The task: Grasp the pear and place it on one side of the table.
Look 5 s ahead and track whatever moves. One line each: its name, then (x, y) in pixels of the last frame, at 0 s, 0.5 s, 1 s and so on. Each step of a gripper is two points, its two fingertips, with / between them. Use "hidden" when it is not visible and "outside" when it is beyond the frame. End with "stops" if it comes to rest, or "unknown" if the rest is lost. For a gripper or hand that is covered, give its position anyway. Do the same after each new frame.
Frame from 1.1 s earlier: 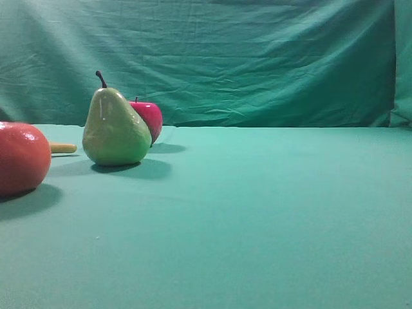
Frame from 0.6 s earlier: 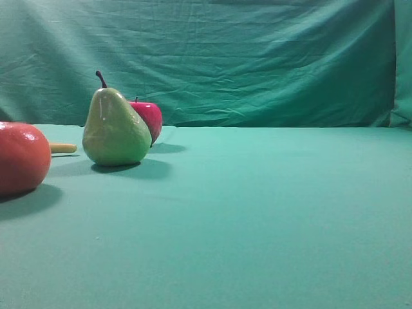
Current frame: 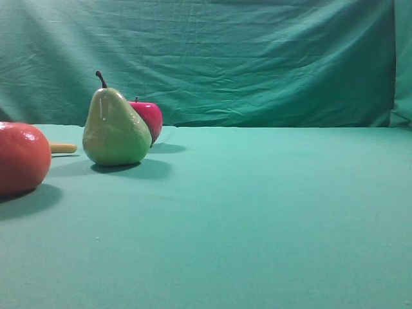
green pear: (116, 128) (116, 128) (116, 128) (116, 128) (116, 128) (116, 128) (115, 128) (123, 118) (163, 69) (257, 14) (372, 84)
black robot gripper: outside outside outside outside (209, 19)/(243, 26) (177, 53)/(220, 56) (122, 109)/(180, 107) (88, 143)/(155, 137) (133, 87)/(191, 86) (227, 25)/(286, 35) (339, 100)/(402, 102)

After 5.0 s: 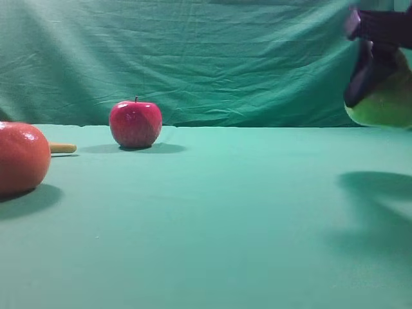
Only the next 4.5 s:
green pear: (382, 89) (380, 131) stops
black robot gripper: (348, 106)/(411, 108) (348, 143)/(411, 142) (341, 122)/(409, 122) outside outside outside outside outside outside outside

